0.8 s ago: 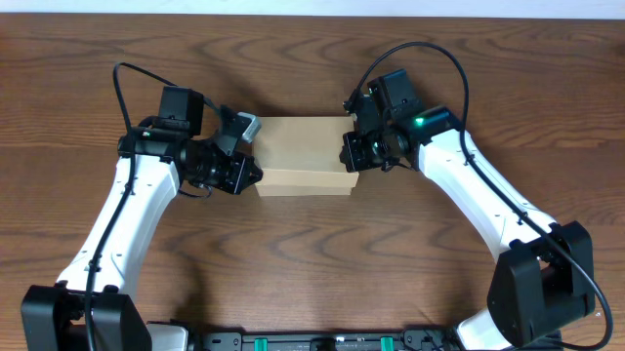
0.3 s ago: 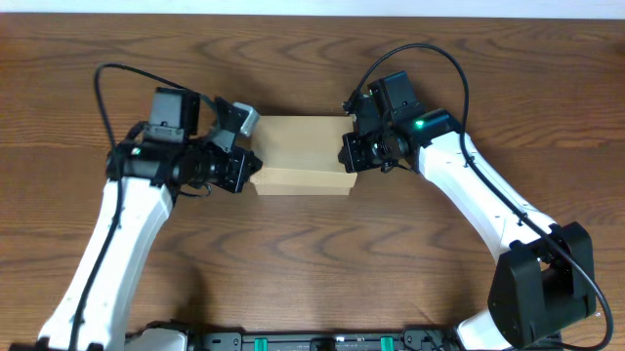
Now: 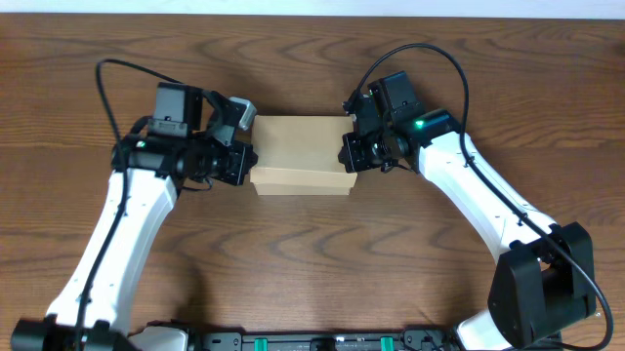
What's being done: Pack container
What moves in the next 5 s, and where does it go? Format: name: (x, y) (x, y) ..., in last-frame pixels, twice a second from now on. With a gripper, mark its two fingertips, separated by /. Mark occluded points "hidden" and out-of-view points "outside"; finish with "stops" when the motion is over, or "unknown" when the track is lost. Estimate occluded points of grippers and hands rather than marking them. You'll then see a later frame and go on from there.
robot's left gripper: (255, 159)/(255, 159) (266, 169)/(267, 169) (265, 174)/(265, 174) (265, 176)/(265, 176) (262, 174)/(263, 174) (239, 194)/(240, 195) (222, 244)/(242, 256) (210, 246)/(255, 268) (174, 222)/(227, 239) (176, 208)/(224, 215) (179, 201)/(225, 209)
robot's right gripper: (340, 158)/(340, 158) (339, 158)/(339, 158) (341, 158)/(341, 158) (349, 175)/(349, 175) (349, 179)/(349, 179) (373, 174)/(373, 174) (374, 233)/(393, 224) (362, 243)/(408, 226) stops

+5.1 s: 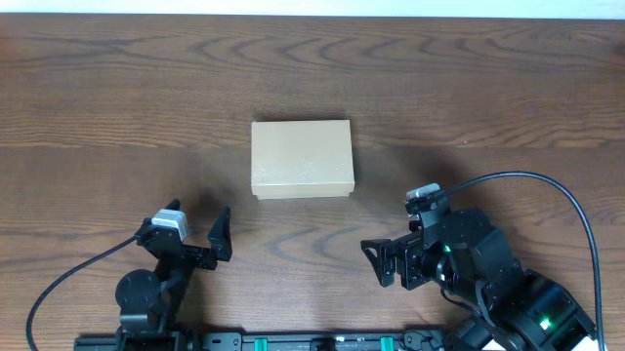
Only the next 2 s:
robot's right gripper: (362, 244)/(408, 227) (367, 238)/(415, 218) (374, 243)/(417, 221) (377, 239)/(420, 216) (377, 239)/(420, 216)

